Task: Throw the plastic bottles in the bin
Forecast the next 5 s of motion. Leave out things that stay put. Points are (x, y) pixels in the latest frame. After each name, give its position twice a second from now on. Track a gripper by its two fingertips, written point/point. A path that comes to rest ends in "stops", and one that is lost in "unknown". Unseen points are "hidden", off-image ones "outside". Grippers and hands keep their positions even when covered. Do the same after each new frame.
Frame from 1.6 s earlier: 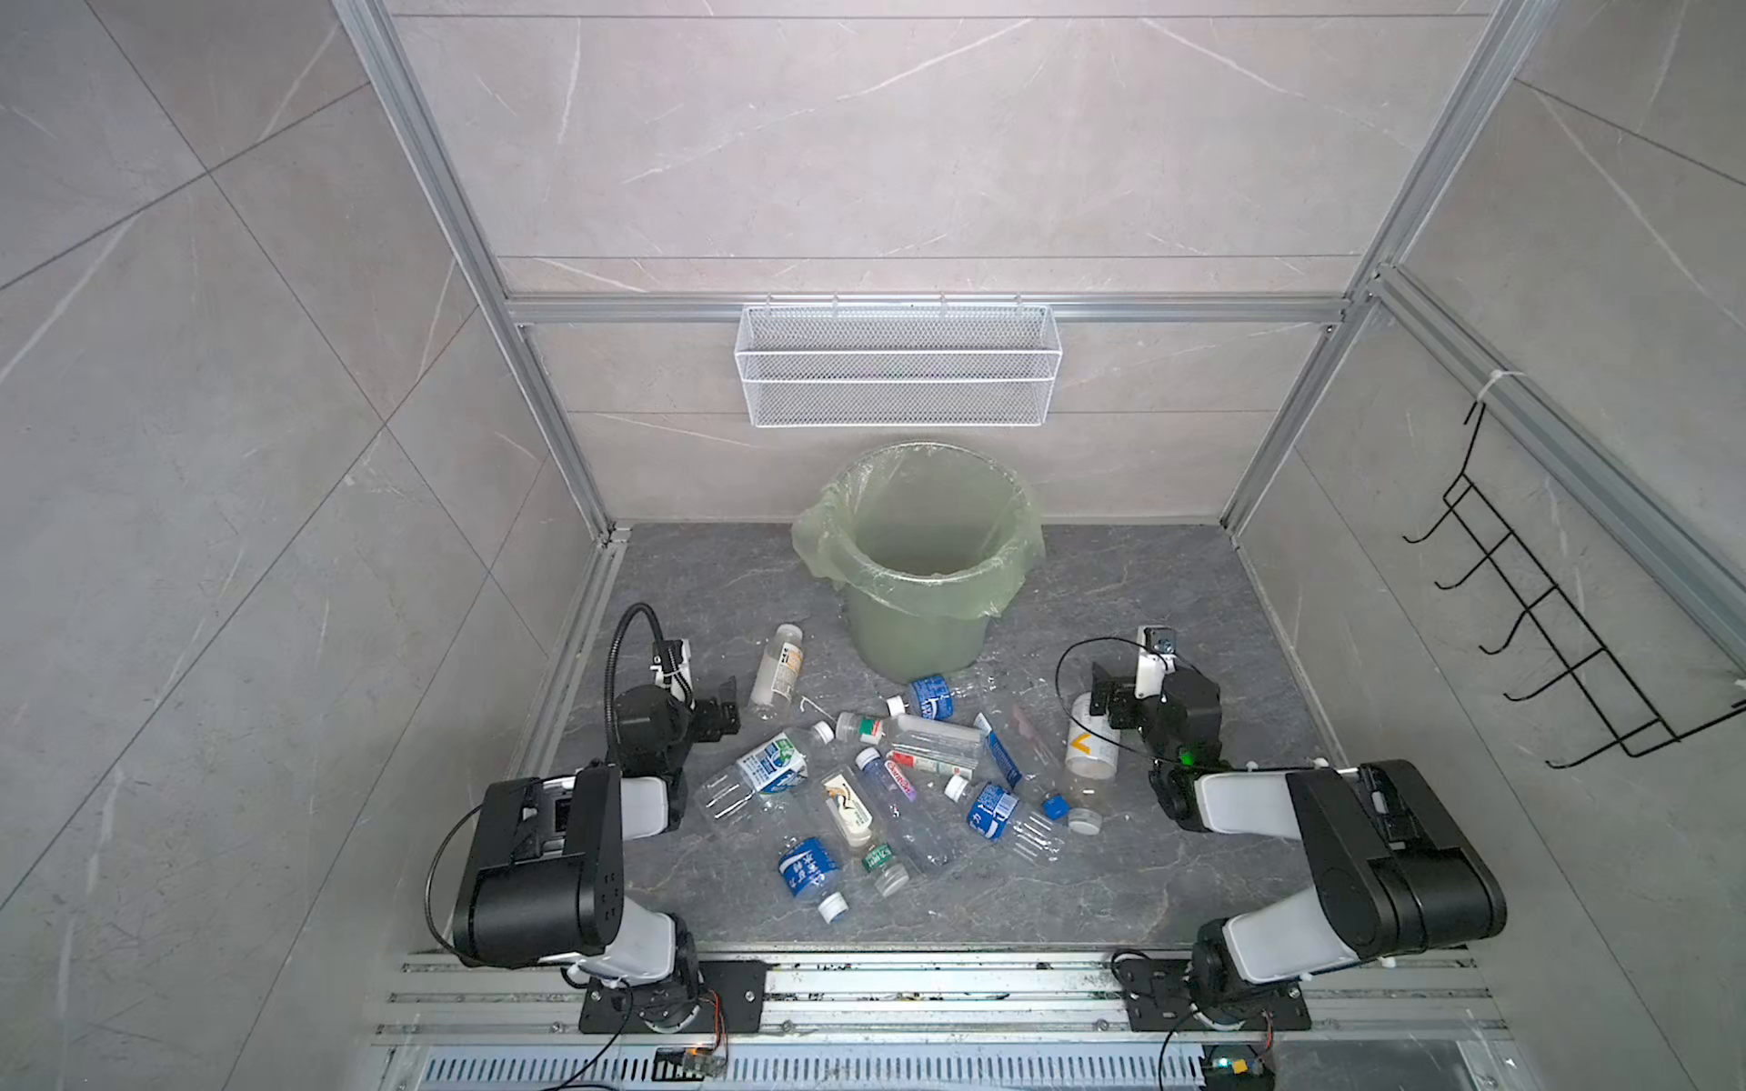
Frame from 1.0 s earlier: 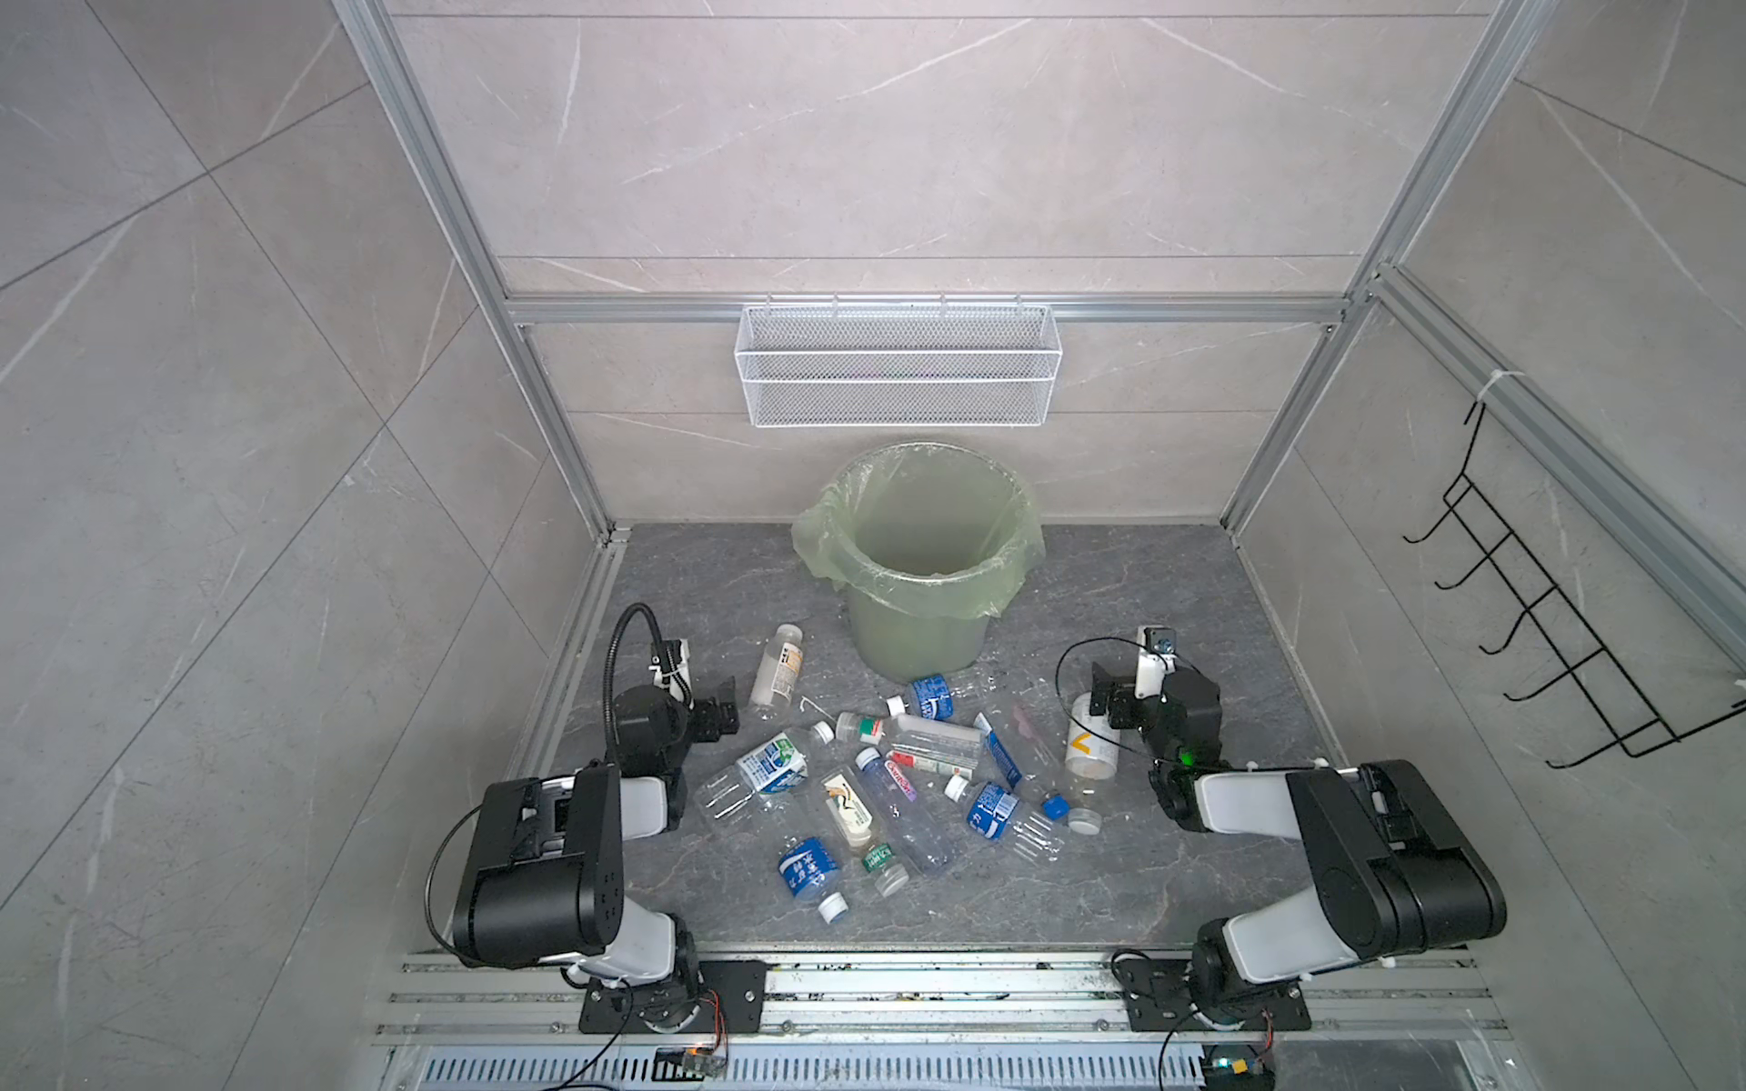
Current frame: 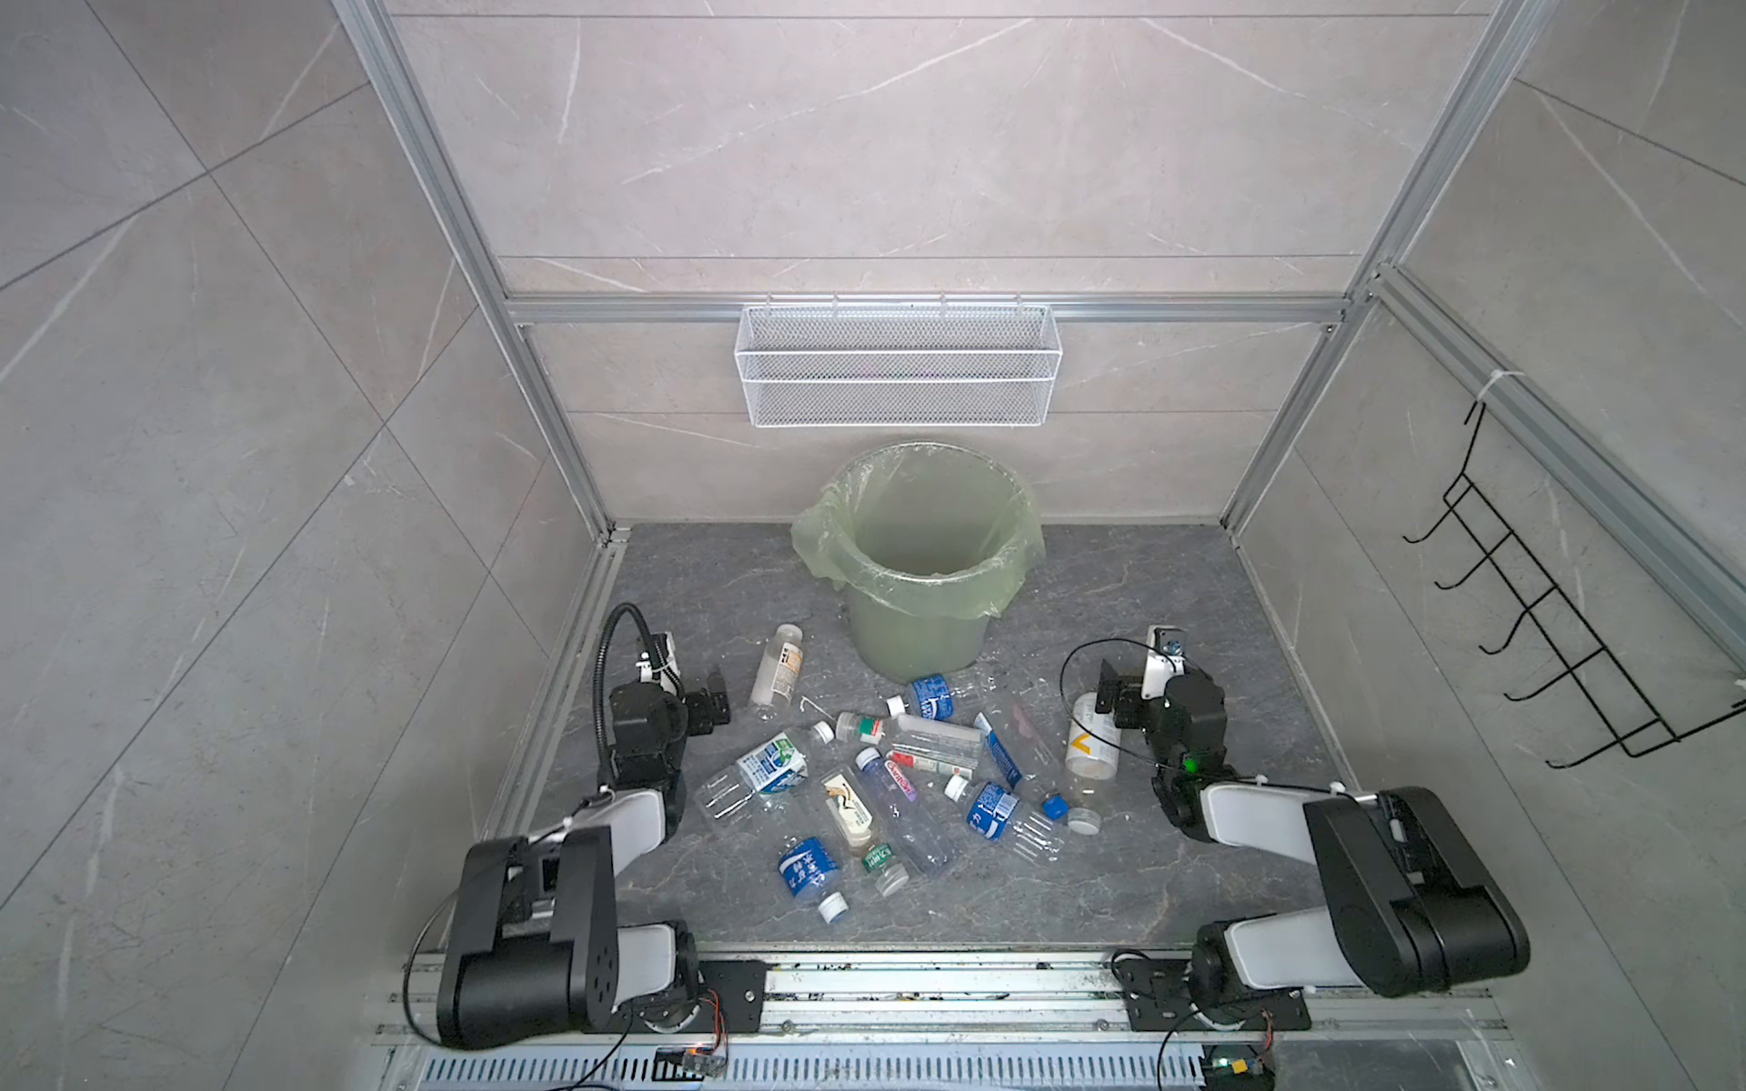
white-label bottle with yellow mark: (1091, 758) (1091, 758) (1091, 758) (1091, 758) (1091, 758) (1093, 760) (1090, 742) (1086, 717) (1026, 589) (884, 540) hidden
left gripper: (720, 671)/(671, 674) (737, 639)/(686, 646) (758, 640)/(705, 648) (783, 691)/(727, 692) (788, 727)/(731, 725) (793, 742)/(736, 740) (795, 742)/(738, 739) (797, 739)/(739, 736) (797, 739)/(739, 736) (797, 739)/(739, 736) (810, 740)/(754, 735)
right gripper: (1105, 663)/(1154, 666) (1115, 656)/(1162, 667) (1109, 676)/(1156, 690) (1078, 735)/(1127, 745) (1068, 756)/(1119, 764) (1073, 760)/(1116, 766) (1070, 744)/(1113, 748) (1064, 723)/(1110, 726) (1026, 561)/(1080, 563) (958, 428)/(1009, 431) (993, 535)/(1045, 537)

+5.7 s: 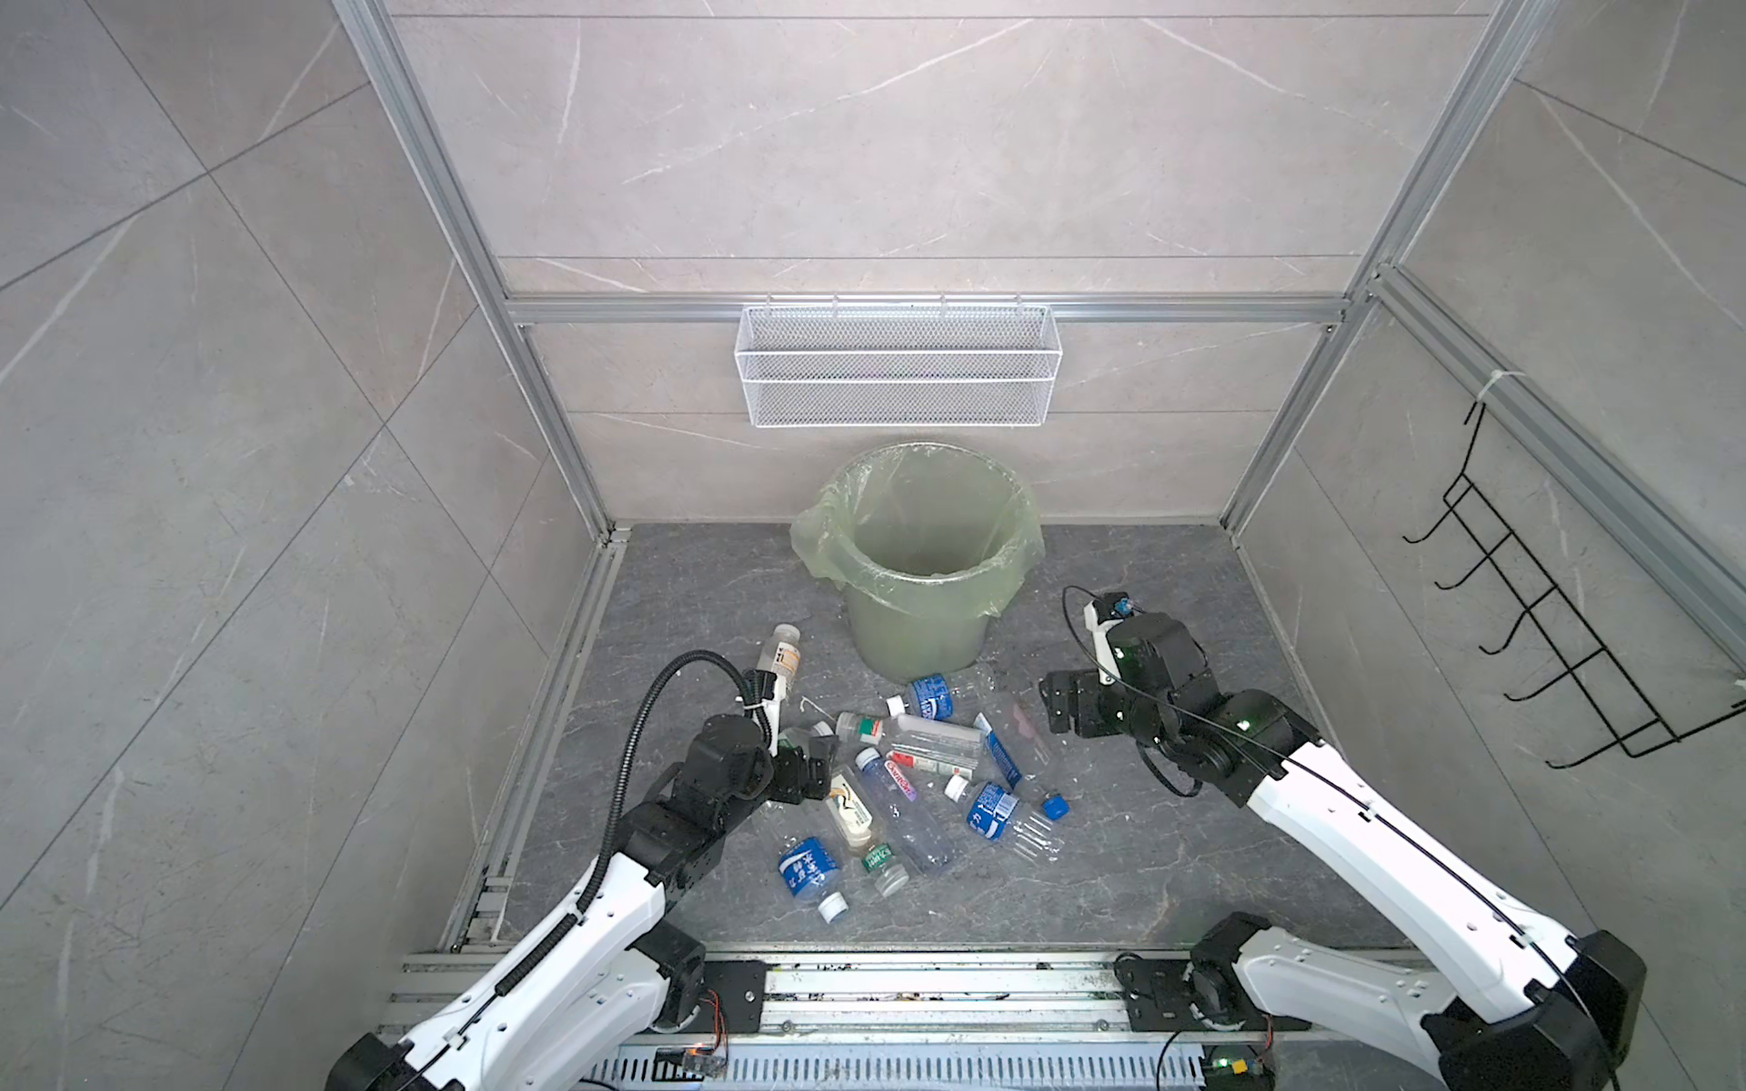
small bottle with orange-white label: (777, 668) (777, 668) (777, 668) (777, 668) (777, 668) (777, 668) (772, 668) (758, 661) (764, 666) (798, 686) (879, 570)
left gripper: (829, 742)/(775, 734) (834, 724)/(782, 716) (825, 710)/(774, 703) (812, 697)/(764, 693) (799, 685)/(753, 682) (799, 687)/(753, 685) (791, 687)/(753, 685) (777, 684)/(739, 683) (783, 691)/(744, 689) (819, 711)/(776, 705) (889, 564)/(847, 562)
right gripper: (1042, 685)/(1094, 685) (1038, 714)/(1089, 714) (1038, 732)/(1088, 732) (1038, 748)/(1087, 748) (1039, 764)/(1086, 764) stops

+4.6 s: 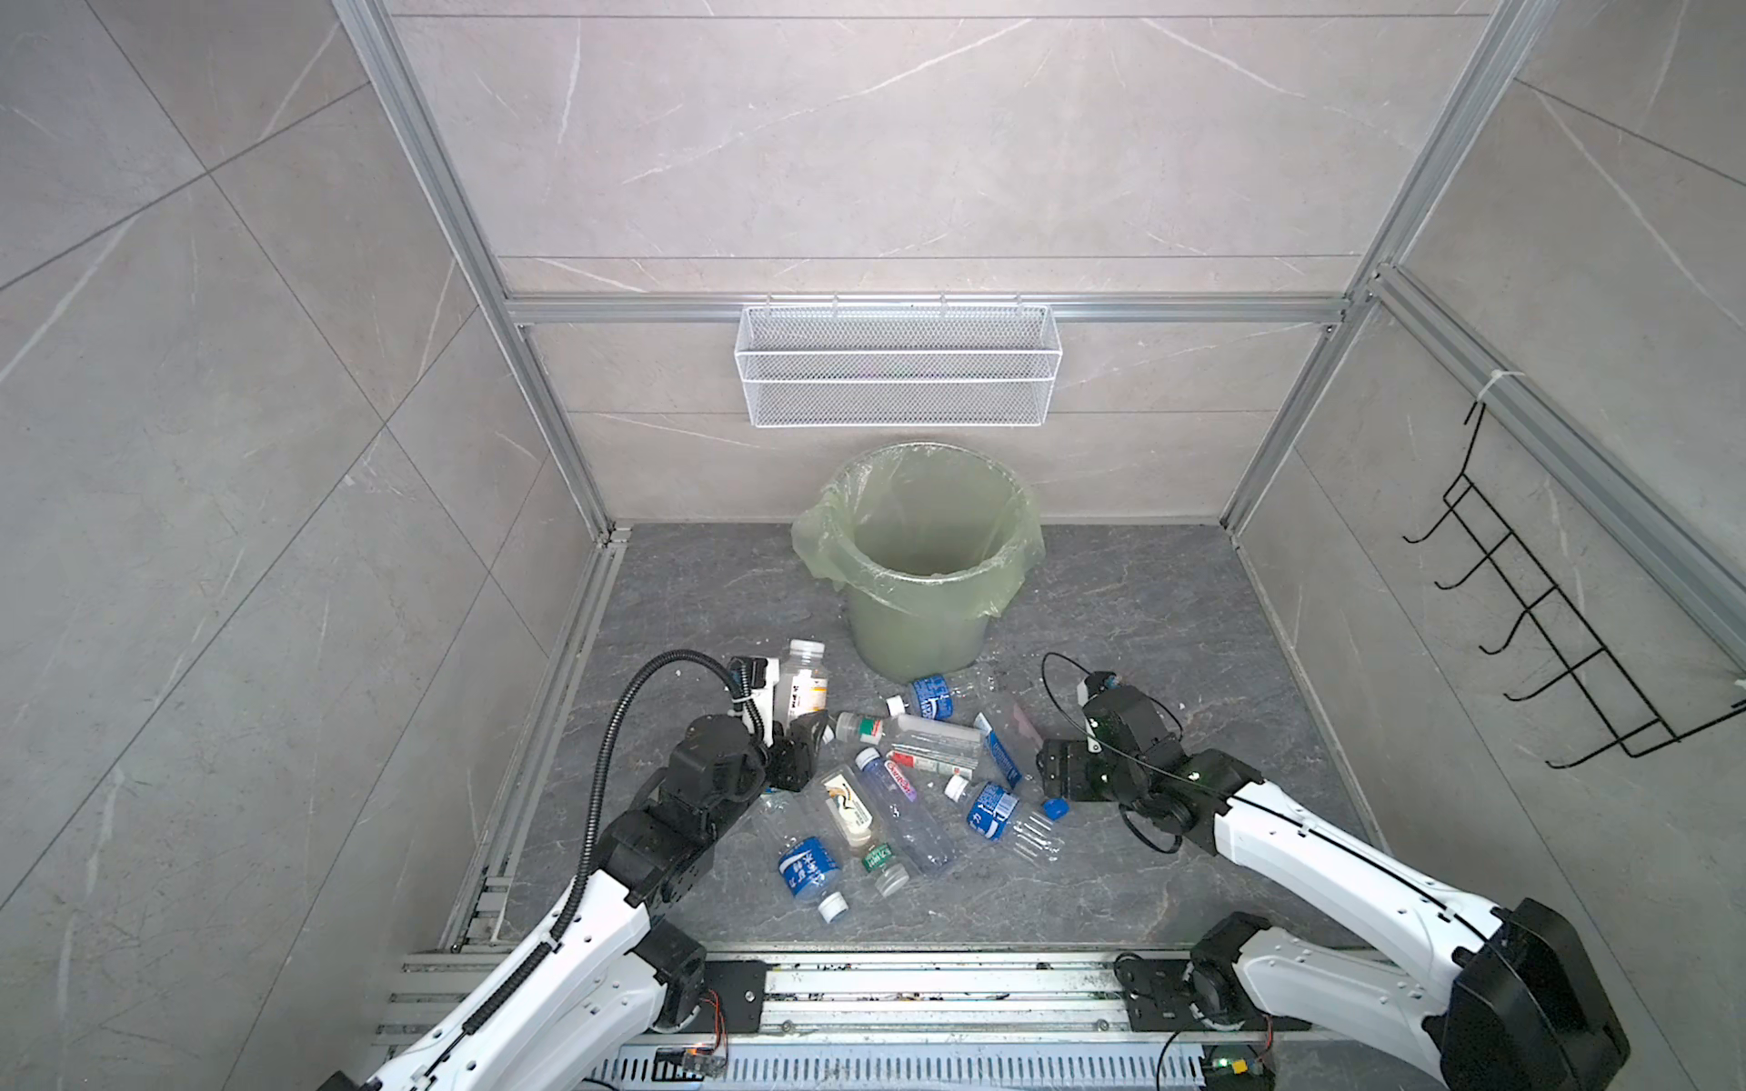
small bottle with orange-white label: (805, 690) (898, 540) hidden hidden hidden hidden hidden hidden hidden hidden hidden
square bottle with blue cap: (1020, 756) (1020, 756) (1020, 756) (1020, 756) (1020, 756) (1020, 756) (1020, 756) (1026, 752) (1030, 750) (1043, 738) (1045, 680)
left gripper: (827, 715)/(783, 706) (904, 526)/(863, 525) (911, 470)/(863, 470) (870, 553)/(819, 553) (842, 651)/(790, 651) (828, 715)/(774, 710) (831, 735)/(776, 730) stops
right gripper: (1039, 764)/(1086, 764) (1038, 762)/(1084, 764) (1039, 759)/(1086, 761) (1034, 763)/(1081, 764) (1016, 751)/(1062, 748) (996, 750)/(1045, 743) (999, 746)/(1048, 738) (1003, 745)/(1050, 736) (1006, 747)/(1050, 736) (1022, 740)/(1064, 730) (1024, 685)/(1067, 679)

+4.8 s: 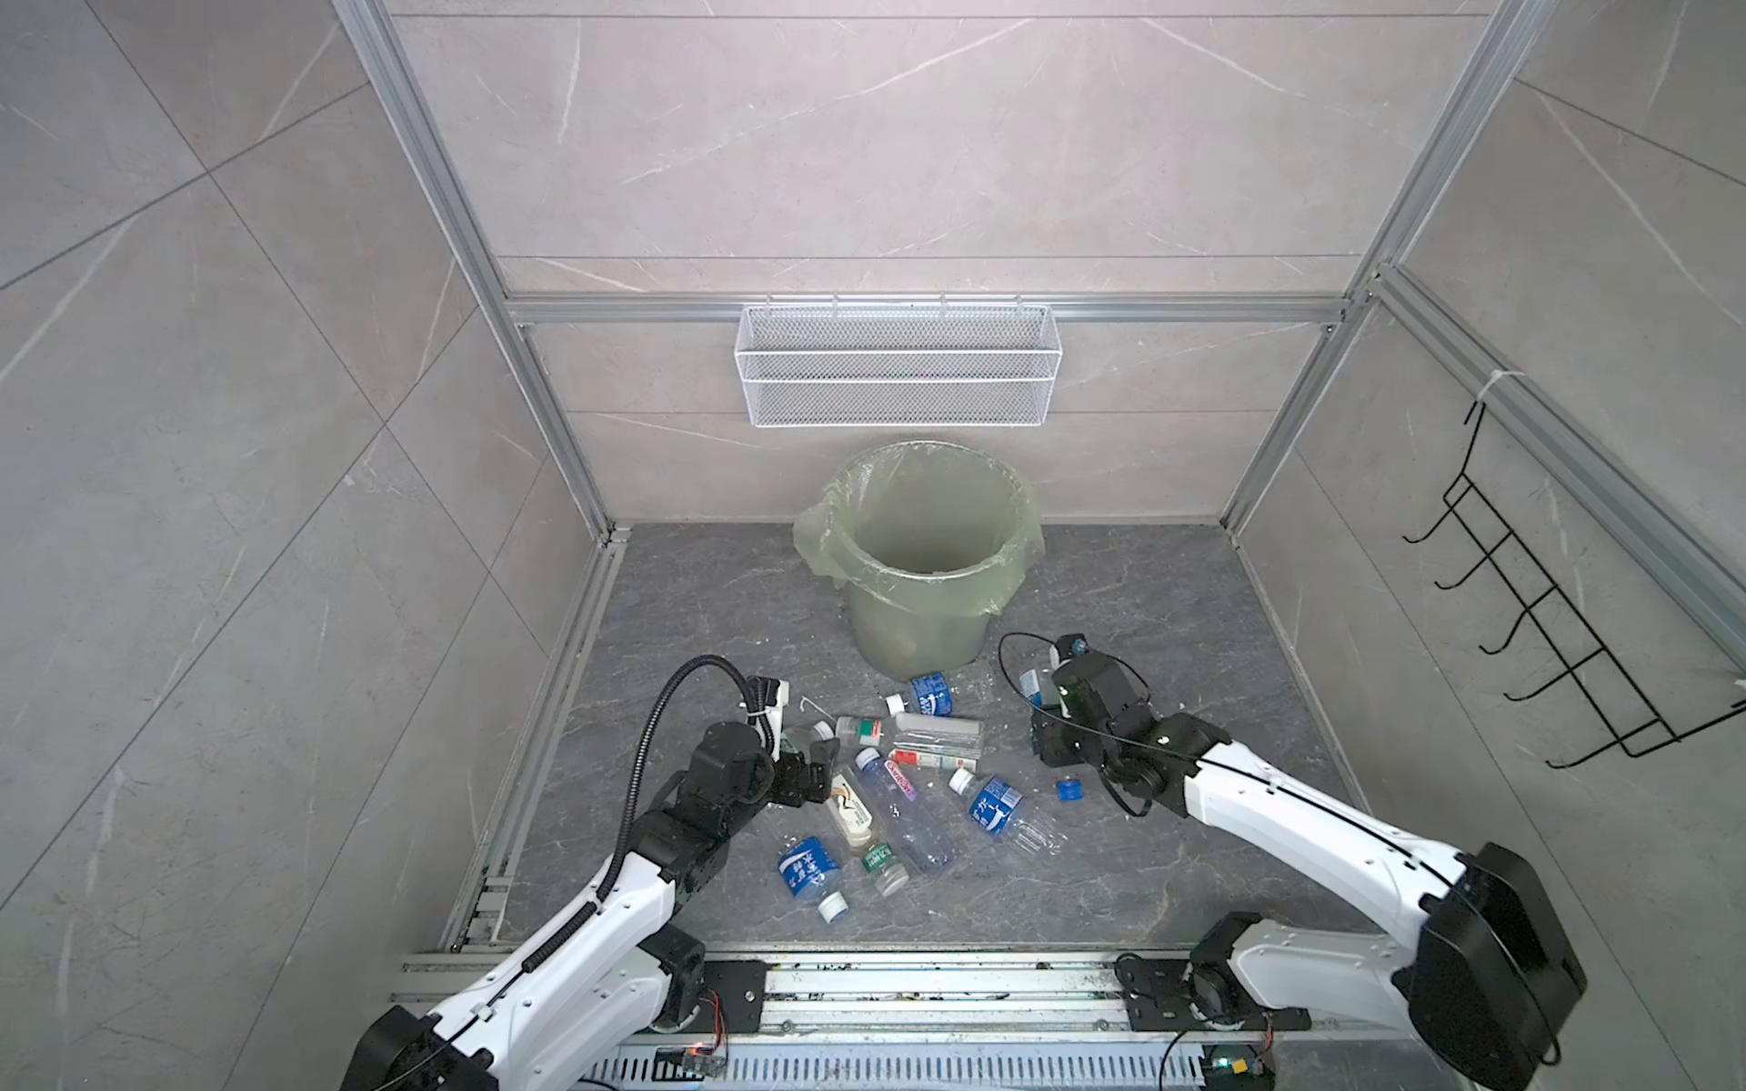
square bottle with blue cap: (1053, 726) (1028, 589) (993, 447) (958, 500) (944, 567) stops
left gripper: (838, 742)/(780, 736) (838, 742)/(780, 736) (838, 742)/(780, 736) (838, 742)/(780, 736) (838, 742)/(780, 736) (838, 742)/(780, 736) (832, 737)/(776, 731) (823, 738)/(768, 732) (821, 758)/(767, 750) (812, 764)/(759, 756) (796, 756)/(741, 750)
right gripper: (1034, 731)/(1075, 723) (1003, 594)/(1051, 590) (960, 447)/(1017, 447) (960, 449)/(1015, 449) (986, 512)/(1038, 511) (1000, 613)/(1052, 606) (1012, 682)/(1063, 674) (1015, 710)/(1067, 702) stops

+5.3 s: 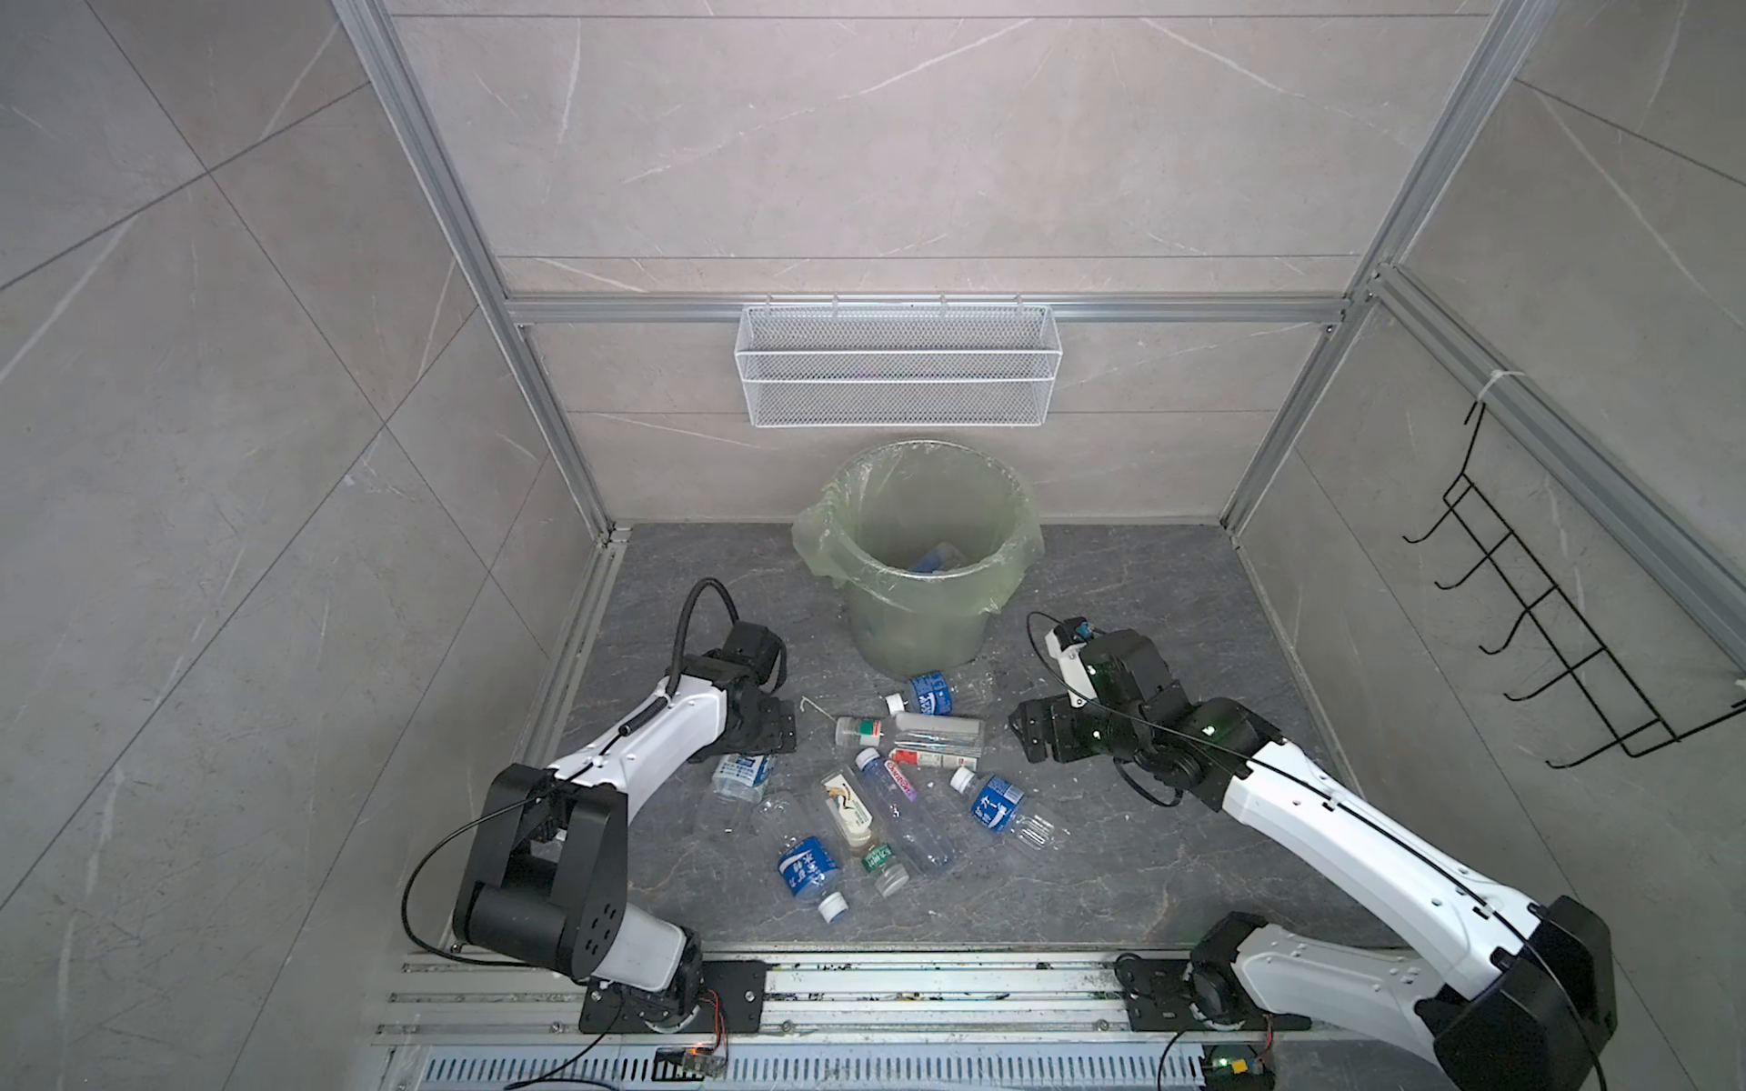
clear bottle with blue-green-white label: (739, 780) (739, 786) (746, 797) (739, 786) (737, 766) (751, 714) (866, 442) (927, 534) (903, 551) stops
left gripper: (788, 750)/(731, 747) (786, 756)/(726, 756) (774, 760)/(723, 762) (764, 751)/(717, 754) (761, 738)/(713, 743) (771, 680)/(722, 695) (876, 392)/(829, 413) (887, 420)/(832, 420) (848, 529)/(791, 534) (816, 622)/(759, 630) (806, 699)/(749, 700)
right gripper: (1009, 717)/(1061, 706) (1007, 717)/(1058, 706) (1007, 717)/(1058, 706) (1004, 719)/(1056, 708) (1006, 734)/(1058, 723) (1009, 739)/(1061, 730) (1012, 734)/(1064, 729) (1015, 734)/(1067, 728) (996, 772)/(1042, 755) (990, 813)/(1029, 783) (990, 825)/(1024, 790)

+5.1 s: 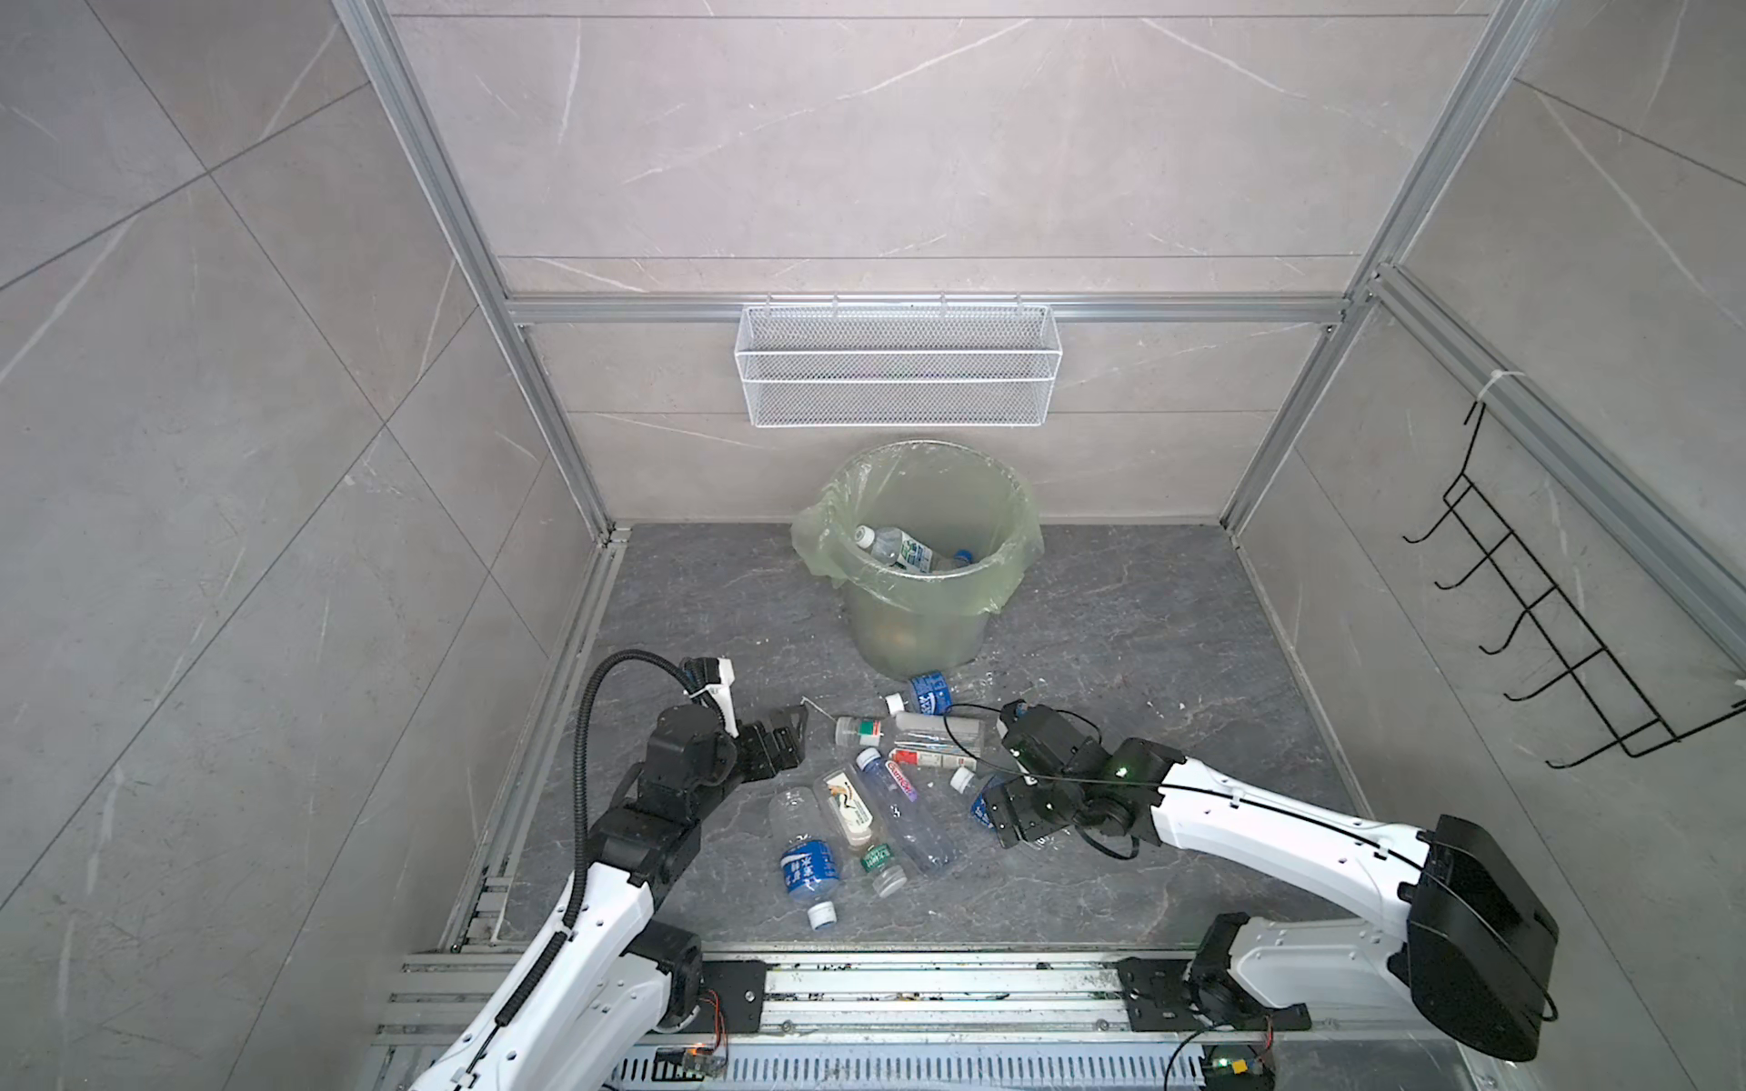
blue-label bottle with white cap: (1012, 813) (1012, 813) (1008, 817) (1003, 822) (1009, 821) (1006, 752) (990, 658) (906, 538) stops
right gripper: (990, 826)/(1023, 791) (988, 832)/(1020, 796) (983, 843)/(1016, 805) (980, 848)/(1015, 809) (993, 846)/(1029, 813) (988, 775)/(1029, 752) (963, 679)/(1015, 663) (903, 426)/(958, 426) (952, 488)/(1004, 483) (993, 599)/(1045, 594) (1026, 690)/(1078, 685)

